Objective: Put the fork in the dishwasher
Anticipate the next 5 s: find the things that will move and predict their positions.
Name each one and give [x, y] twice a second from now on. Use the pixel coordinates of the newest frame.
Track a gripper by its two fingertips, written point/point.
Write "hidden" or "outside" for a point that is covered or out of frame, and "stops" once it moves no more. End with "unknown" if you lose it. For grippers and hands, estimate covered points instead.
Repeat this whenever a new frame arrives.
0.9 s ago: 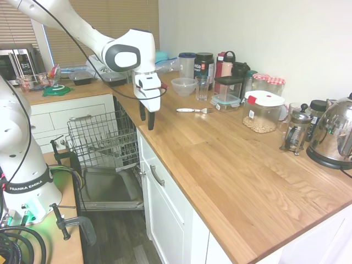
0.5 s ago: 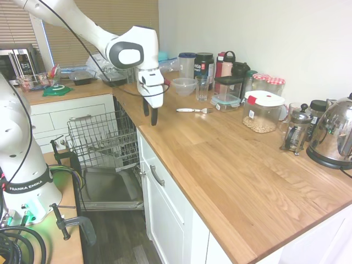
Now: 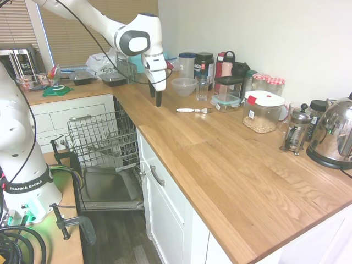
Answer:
white-handled fork: [195, 111] [195, 111] [195, 111] [195, 111] [195, 111] [195, 111] [194, 110] [192, 108] [174, 95] [145, 86] [123, 96]
gripper: [159, 104]/[154, 96] [170, 96]/[167, 89] [177, 103]/[176, 97] [181, 108]/[180, 102] [184, 112]/[183, 106] [184, 112]/[184, 108] [185, 110]/[185, 109] [184, 108]/[184, 108] [167, 95]/[167, 94] [133, 89]/[133, 89] [110, 93]/[110, 93]

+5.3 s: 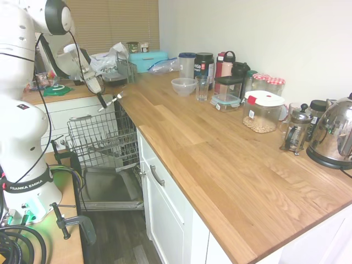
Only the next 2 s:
white-handled fork: [112, 101] [110, 117] [114, 124] [117, 125] [119, 125]
gripper: [106, 106]/[106, 106] [104, 124]/[104, 124] [109, 129]/[109, 129] [114, 130]/[114, 130] [117, 131]/[117, 131]

